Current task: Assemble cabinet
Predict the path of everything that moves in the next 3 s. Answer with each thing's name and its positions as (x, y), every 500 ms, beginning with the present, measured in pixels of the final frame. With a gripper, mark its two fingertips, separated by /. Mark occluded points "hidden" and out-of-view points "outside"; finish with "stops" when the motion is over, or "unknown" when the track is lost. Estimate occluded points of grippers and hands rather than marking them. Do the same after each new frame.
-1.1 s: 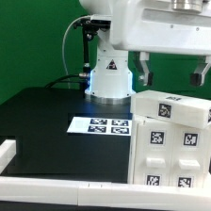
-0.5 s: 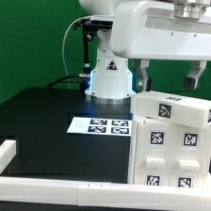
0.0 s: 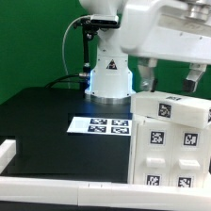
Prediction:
white cabinet body with doors: (170, 152) (169, 152) (168, 152) (164, 152) (167, 152) (169, 152) (170, 151)
gripper: (147, 92)/(184, 92) (159, 96)/(187, 96) (152, 104)/(181, 103) (153, 103)/(180, 104) (154, 100)/(189, 107) (155, 99)/(189, 108) (161, 98)/(183, 108)

